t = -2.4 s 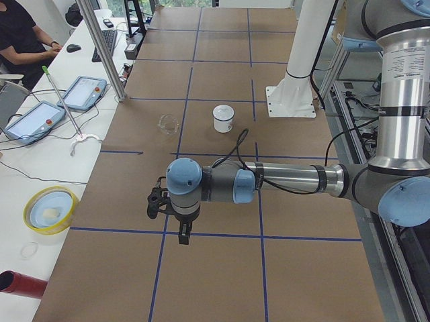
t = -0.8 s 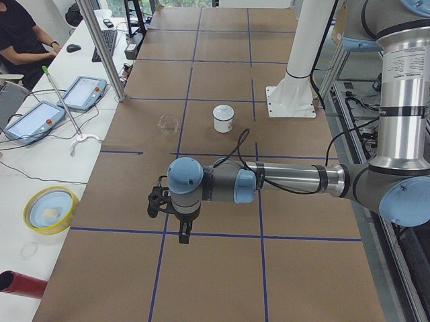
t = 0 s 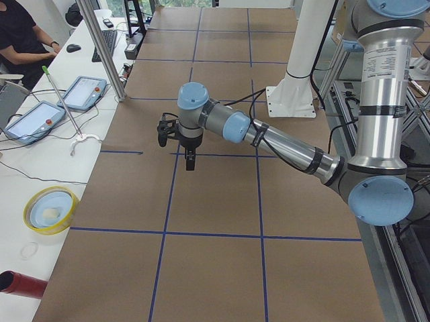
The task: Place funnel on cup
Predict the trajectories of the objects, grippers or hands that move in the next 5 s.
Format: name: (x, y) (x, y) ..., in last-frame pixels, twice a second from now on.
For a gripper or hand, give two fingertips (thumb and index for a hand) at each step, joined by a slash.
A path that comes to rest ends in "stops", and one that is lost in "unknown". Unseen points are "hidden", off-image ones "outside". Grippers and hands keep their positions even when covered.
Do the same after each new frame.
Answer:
white round lid: hidden hidden (223, 111) (223, 111) (223, 111) (223, 111) (223, 111) (221, 110) (220, 110) (222, 115) (227, 125)
robot's left gripper: (188, 175)/(189, 154) (202, 135)/(199, 119) (215, 118)/(210, 105) (223, 116)/(218, 106) (227, 115)/(222, 106) (227, 114)/(222, 106) (226, 112)/(223, 108) (226, 107)/(223, 103) (220, 101)/(217, 97) (226, 121)/(224, 116) (227, 137)/(224, 132)

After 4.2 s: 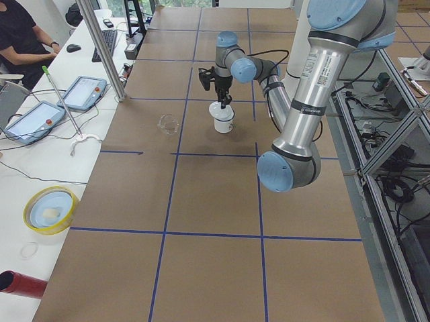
white round lid: (220, 109) (224, 120) (229, 130) (233, 140) (234, 142) stops
human hand on the left: (57, 51)/(59, 53) (58, 48)/(61, 50) (58, 45)/(62, 47) (58, 43)/(64, 45) (53, 39)/(58, 39) (48, 35)/(51, 34) (44, 32)/(47, 31) stops
robot's left gripper: (222, 108)/(220, 103) (226, 129)/(224, 124) (228, 139)/(225, 135) (235, 140)/(233, 135) (237, 142)/(234, 137) (236, 143)/(234, 138) (236, 144)/(234, 139) (234, 146)/(228, 135) (214, 141)/(207, 127) (192, 127)/(182, 114) (171, 120)/(158, 107)

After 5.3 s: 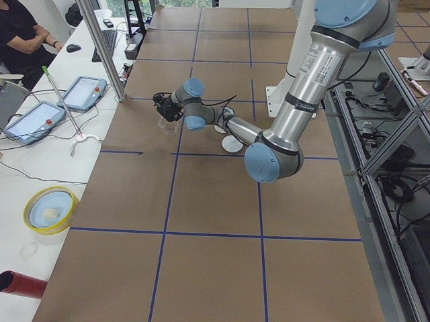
clear glass funnel: (169, 124) (169, 124) (169, 124) (169, 124) (168, 124) (168, 124) (168, 124) (171, 111) (177, 99) (196, 95) (212, 98)
robot's left gripper: (169, 119)/(156, 107) (170, 122)/(157, 110) (167, 123)/(155, 113) (164, 121)/(155, 113) (161, 119)/(157, 115) (161, 121)/(157, 117) (161, 120)/(159, 119) (159, 113)/(158, 112) (167, 93)/(166, 93) (188, 92)/(187, 92) (208, 99)/(207, 98)

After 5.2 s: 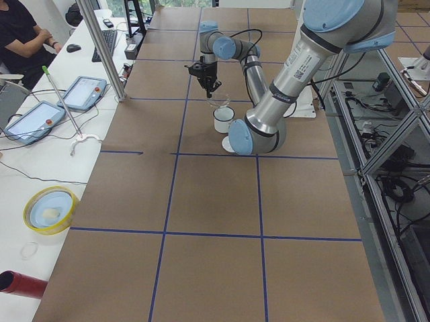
clear glass funnel: (218, 100) (224, 104) (227, 106) (227, 108) (226, 109) stops
robot's left gripper: (211, 99)/(210, 99) (217, 103)/(216, 103) (220, 105)/(220, 104) (219, 104)/(218, 104) (218, 107)/(218, 107) (218, 108)/(218, 107) (217, 108)/(217, 108) (217, 109)/(217, 108) (217, 109)/(217, 109) (217, 109)/(217, 109) (220, 110)/(214, 105)

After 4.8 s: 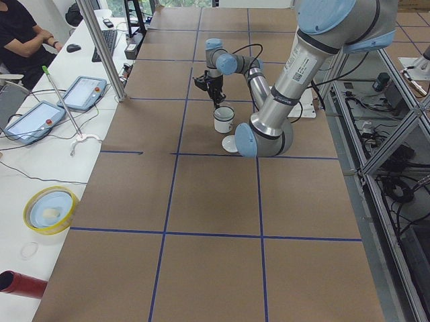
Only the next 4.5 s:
human hand on the left: (46, 30)/(51, 34) (46, 30)/(51, 34) (46, 30)/(51, 34) (46, 30)/(51, 34) (50, 31)/(55, 34) (55, 35)/(61, 38) stops
human hand on the right: (56, 49)/(60, 52) (56, 49)/(60, 52) (56, 49)/(60, 52) (56, 49)/(60, 52) (58, 47)/(62, 49) (60, 44)/(64, 45) stops
robot's left gripper: (219, 110)/(216, 108) (220, 108)/(212, 102) (208, 106)/(203, 95) (180, 123)/(181, 109) (174, 182)/(180, 162) (190, 239)/(196, 213) (195, 243)/(198, 216) (193, 243)/(196, 216) (189, 244)/(193, 218) (189, 247)/(193, 220)

